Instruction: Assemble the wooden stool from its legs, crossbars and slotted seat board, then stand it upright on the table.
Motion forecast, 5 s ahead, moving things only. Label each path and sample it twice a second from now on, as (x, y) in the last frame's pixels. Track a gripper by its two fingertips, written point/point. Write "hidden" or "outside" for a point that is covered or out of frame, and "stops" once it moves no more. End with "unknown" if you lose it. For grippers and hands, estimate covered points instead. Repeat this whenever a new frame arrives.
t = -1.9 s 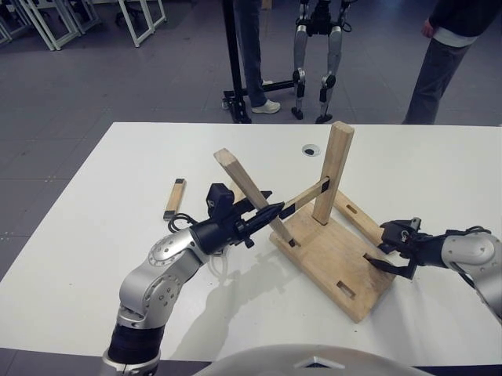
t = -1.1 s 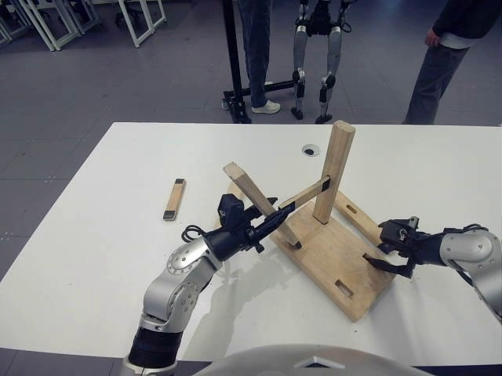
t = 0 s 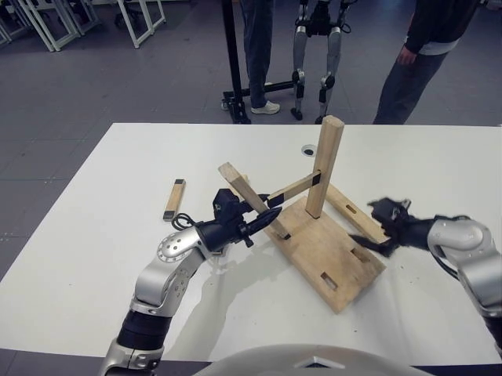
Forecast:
slotted wooden seat board: (323, 251) (325, 260) (325, 266) (329, 275) (330, 278) (330, 278) (331, 278) (330, 278) (325, 278) stops
wooden stool leg: (256, 202) (257, 201) (260, 199) (271, 202) (273, 204) (276, 205) (278, 205) (277, 206) (273, 207) stops
wooden stool leg: (324, 168) (331, 173) (340, 179) (355, 188) (356, 193) (360, 194) (364, 195) (363, 195) (357, 196) stops
wooden crossbar with black ends: (294, 190) (299, 193) (304, 196) (313, 202) (315, 206) (318, 207) (320, 208) (320, 209) (315, 209) stops
left gripper: (282, 208)/(270, 195) (283, 210)/(273, 196) (285, 211)/(276, 196) (294, 216)/(285, 199) (296, 221)/(288, 202) (299, 222)/(291, 203) (302, 224)/(294, 204) (302, 224)/(294, 205) (296, 226)/(290, 206) stops
right gripper: (348, 234)/(367, 204) (338, 219)/(360, 190) (325, 220)/(347, 191) (321, 219)/(344, 194) (324, 222)/(345, 197) (354, 233)/(368, 204) (389, 205)/(404, 182) (390, 224)/(417, 215) (343, 232)/(358, 223) (346, 227)/(360, 214) (350, 221)/(362, 205)

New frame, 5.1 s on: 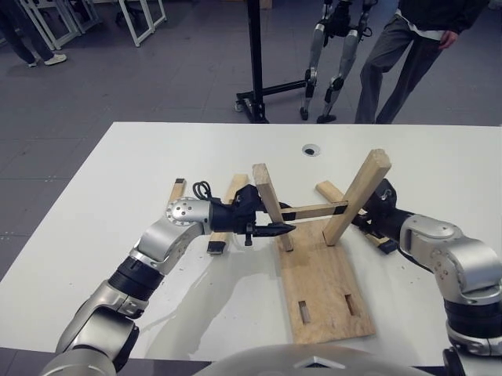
slotted wooden seat board: (325, 279) (325, 280) (325, 280) (324, 280) (323, 273) (322, 269) (322, 261) (322, 246) (321, 231) (321, 226) (320, 226)
wooden stool leg: (273, 208) (276, 208) (280, 205) (280, 202) (280, 195) (279, 191) (281, 183) (283, 170) (285, 157) stops
wooden stool leg: (357, 197) (360, 199) (366, 201) (364, 200) (362, 192) (362, 189) (361, 181) (360, 168) (358, 155) (357, 150) (355, 152)
wooden crossbar with black ends: (315, 211) (317, 211) (322, 211) (321, 210) (319, 202) (318, 199) (319, 191) (319, 177) (320, 164) (320, 159) (319, 159)
left gripper: (296, 227)/(290, 207) (299, 227)/(294, 207) (301, 226)/(298, 206) (252, 249)/(254, 219) (283, 112)/(279, 100) (303, 25)/(295, 22) (303, 11)/(294, 9) (304, 7)/(294, 5) (305, 2)/(294, 1) (273, 58)/(258, 57) (217, 154)/(199, 153)
right gripper: (351, 220)/(362, 204) (358, 268)/(362, 248) (309, 294)/(307, 264) (305, 291)/(304, 260) (301, 270)/(304, 242) (297, 258)/(302, 232) (295, 247)/(301, 222) (294, 228)/(301, 205) (293, 210)/(301, 188) (295, 200)/(307, 182) (298, 196)/(317, 181)

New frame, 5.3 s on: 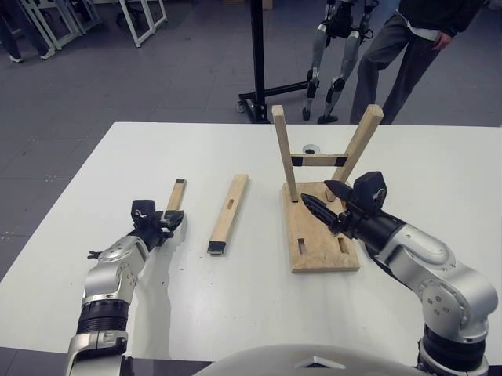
wooden crossbar with black ends: (175, 199) (174, 199) (211, 146) (273, 117) (284, 121) (285, 117) (348, 148) (395, 175) (375, 182) (368, 188) (381, 193)
left gripper: (184, 211)/(163, 211) (178, 209)/(164, 209) (214, 167)/(198, 165) (271, 147)/(253, 140) (282, 151)/(264, 143) (287, 161)/(260, 149) (277, 175)/(245, 161) (269, 187)/(233, 172) (271, 188)/(236, 173) stops
right gripper: (300, 193)/(323, 181) (300, 185)/(323, 172) (284, 142)/(300, 138) (265, 115)/(280, 112) (270, 91)/(284, 87) (271, 87)/(285, 83) (338, 124)/(351, 122) (388, 156)/(400, 155) (368, 164)/(382, 163) (363, 171)/(376, 170) (377, 176)/(389, 175)

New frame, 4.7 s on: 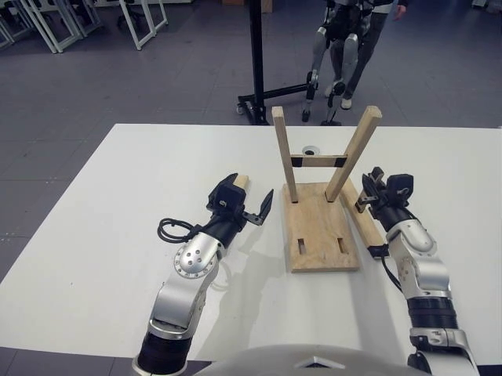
wooden crossbar with black ends: (369, 190) (388, 196) (394, 199) (400, 203) (403, 206) (404, 206) (405, 207) (404, 207) (403, 207) (403, 206) (409, 178)
wooden stool leg: (362, 216) (374, 219) (381, 223) (388, 227) (392, 230) (392, 230) (392, 230) (392, 230) (391, 230) (391, 229) (389, 202)
right gripper: (364, 174)/(376, 172) (385, 178)/(398, 177) (393, 174)/(408, 176) (401, 171)/(418, 175) (407, 165)/(427, 169) (411, 155)/(435, 158) (410, 156)/(439, 159) (395, 202)/(432, 205) (384, 251)/(424, 252) (377, 251)/(407, 253) (385, 228)/(408, 229)

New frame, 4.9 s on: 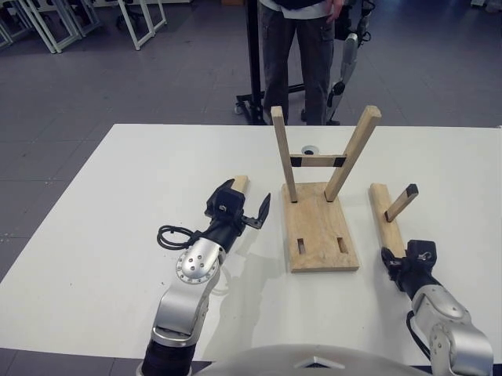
wooden crossbar with black ends: (401, 203) (440, 76) (387, 46) (304, 100) (300, 106) (304, 129) (309, 165) (315, 200) (320, 212) (324, 218) (329, 224)
wooden stool leg: (388, 226) (394, 107) (322, 84) (241, 140) (240, 145) (247, 160) (256, 185) (266, 209) (271, 216) (275, 219) (278, 222)
left gripper: (270, 193)/(235, 179) (266, 176)/(248, 165) (266, 160)/(256, 153) (279, 158)/(265, 154) (285, 162)/(271, 158) (288, 178)/(274, 172) (292, 204)/(279, 194) (297, 231)/(284, 216) (299, 239)/(287, 222) (300, 242)/(290, 224) (302, 245)/(293, 225)
right gripper: (383, 248)/(406, 249) (395, 148)/(416, 151) (349, 142)/(366, 136) (292, 200)/(306, 185) (288, 206)/(301, 189) (301, 213)/(317, 194) (325, 223)/(346, 201) (349, 234)/(374, 208) stops

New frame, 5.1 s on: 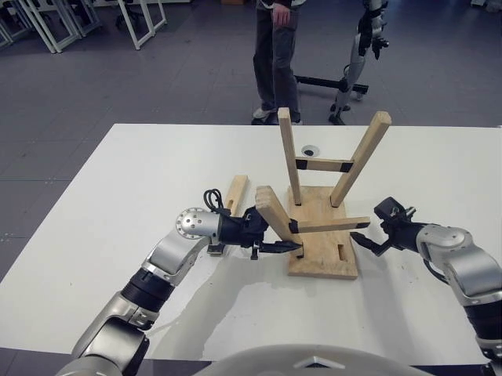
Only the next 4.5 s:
slotted wooden seat board: (319, 231) (319, 230) (321, 239) stops
wooden stool leg: (290, 157) (295, 154) (302, 157) (295, 161) (290, 163) stops
wooden stool leg: (360, 159) (363, 159) (373, 168) (368, 167) (363, 167) stops
wooden crossbar with black ends: (324, 165) (328, 164) (336, 170) (329, 172) (325, 172) stops
wooden crossbar with black ends: (329, 225) (334, 233) (333, 241) (339, 249) (339, 250) (344, 247) stops
wooden stool leg: (279, 222) (285, 228) (282, 230) (288, 240) (287, 244) (294, 244) stops
wooden stool leg: (228, 214) (228, 214) (228, 214) (228, 214) (228, 214) (228, 214) (228, 214) (243, 163) (258, 113) (272, 63)
left gripper: (302, 246)/(293, 226) (306, 249)/(303, 227) (302, 255)/(303, 232) (295, 270)/(294, 246) (289, 286)/(289, 246) (264, 227)/(249, 197) (236, 211)/(209, 207) (239, 184)/(216, 179) (243, 157)/(223, 150) (246, 130)/(231, 122)
right gripper: (350, 233)/(374, 208) (346, 198)/(379, 179) (326, 207)/(361, 188) (322, 193)/(355, 173) (321, 189)/(353, 168) (323, 187)/(355, 168) (323, 199)/(358, 183) (325, 162)/(344, 156) (327, 125)/(330, 129) (329, 88)/(315, 102)

